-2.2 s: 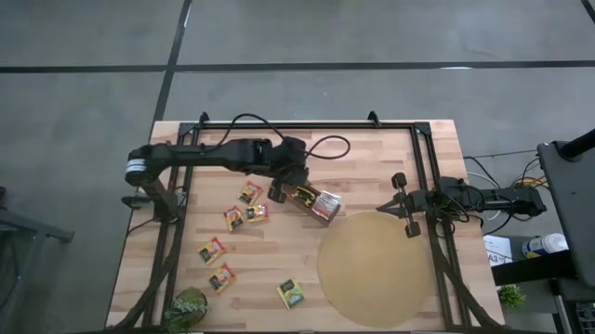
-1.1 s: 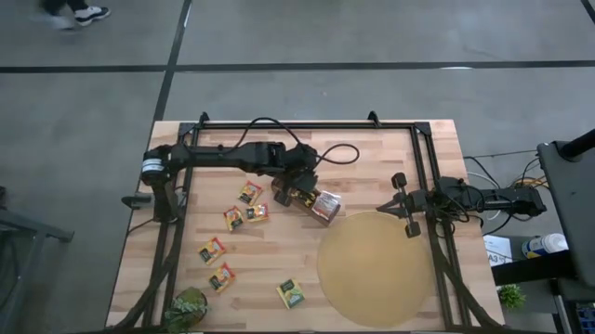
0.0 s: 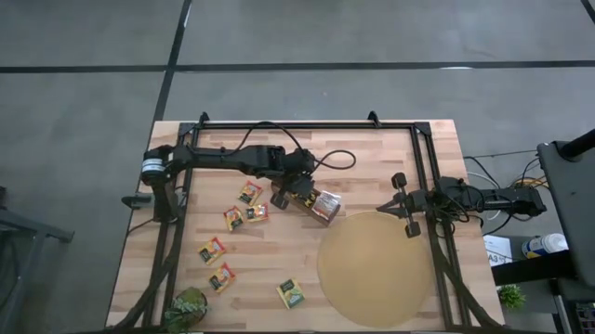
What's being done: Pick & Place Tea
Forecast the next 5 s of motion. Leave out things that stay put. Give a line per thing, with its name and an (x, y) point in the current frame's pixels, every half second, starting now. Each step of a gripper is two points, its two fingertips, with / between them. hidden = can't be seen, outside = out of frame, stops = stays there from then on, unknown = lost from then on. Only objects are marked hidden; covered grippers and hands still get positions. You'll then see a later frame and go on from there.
robot's left gripper: (303, 185)/(303, 185) (305, 182)/(302, 188) (301, 181)/(298, 188) (307, 180)/(305, 187) (295, 205)/(295, 212) (283, 247)/(283, 253) (270, 282)/(268, 297) (283, 278)/(278, 296) (276, 282)/(283, 298) (281, 281)/(291, 294) (280, 284)/(290, 297)

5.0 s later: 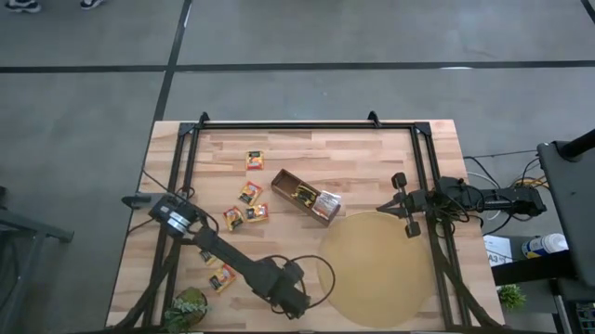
robot's left gripper: (280, 284)/(290, 297) (280, 282)/(287, 294) (281, 283)/(281, 283) (289, 257)/(289, 257) (296, 211)/(296, 211) (294, 165)/(294, 165) (301, 164)/(301, 164) (305, 172)/(305, 172) (306, 175)/(306, 175) stops

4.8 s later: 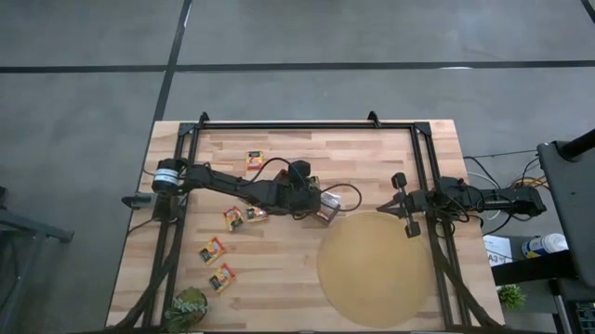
robot's left gripper: (307, 178)/(307, 178) (307, 180)/(307, 180) (307, 181)/(307, 181) (309, 185)/(309, 185) (306, 181)/(306, 183) (306, 182)/(305, 185) (305, 178)/(302, 185) (304, 174)/(303, 181) (311, 159)/(311, 168) (309, 156)/(311, 165) (304, 146)/(307, 156)

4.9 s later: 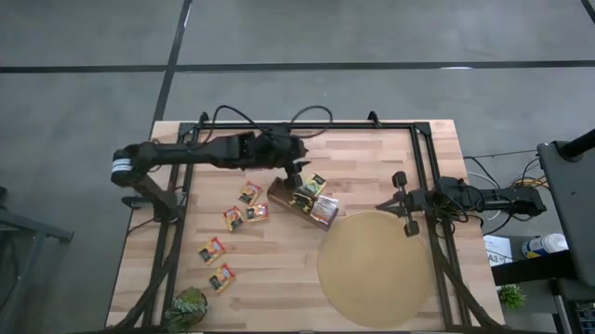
robot's left gripper: (307, 150)/(309, 160) (295, 131)/(300, 139) (294, 129)/(299, 137) (294, 129)/(299, 137) (292, 126)/(298, 134) (283, 123)/(288, 131) (273, 116)/(278, 124) (271, 114)/(276, 122) (267, 112)/(272, 120) (260, 108)/(266, 116) (259, 109)/(265, 117)
robot's right gripper: (376, 208)/(376, 208) (375, 186)/(375, 186) (377, 181)/(377, 180) (394, 152)/(394, 152) (389, 144)/(389, 143) (359, 148)/(360, 148) (344, 158)/(353, 155) (317, 154)/(326, 148) (302, 163)/(310, 156) (313, 181)/(325, 173) (314, 187)/(328, 177)

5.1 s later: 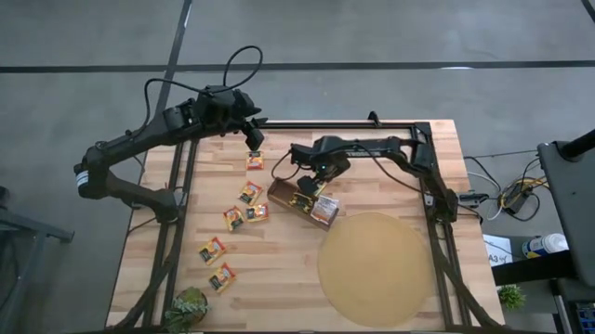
robot's right gripper: (314, 188)/(329, 179) (315, 187)/(327, 180) (322, 183)/(322, 183) (322, 183)/(322, 182) (316, 184)/(325, 179) (314, 185)/(326, 177) (310, 191)/(322, 184) (314, 188)/(316, 187) (315, 183)/(315, 183) (315, 175)/(315, 175) (310, 179)/(316, 175)

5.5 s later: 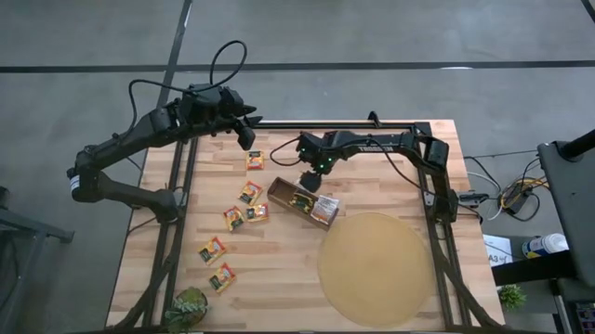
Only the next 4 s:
green and yellow tea packet: (309, 179) (307, 180) (305, 184) (302, 190) (302, 180) (303, 165) (302, 151) (299, 137) (293, 130)
robot's left gripper: (254, 107)/(260, 115) (254, 108)/(260, 115) (254, 107)/(260, 115) (254, 107)/(260, 115) (254, 107)/(260, 114) (254, 106)/(260, 114) (256, 107)/(262, 114) (268, 117)/(275, 125) (281, 125)/(288, 133)
robot's right gripper: (309, 182)/(315, 172) (307, 178)/(313, 167) (311, 185)/(315, 173) (304, 186)/(308, 174) (308, 188)/(309, 184) (310, 170)/(310, 170) (307, 151)/(307, 151) (306, 132)/(306, 132) (300, 128)/(300, 128)

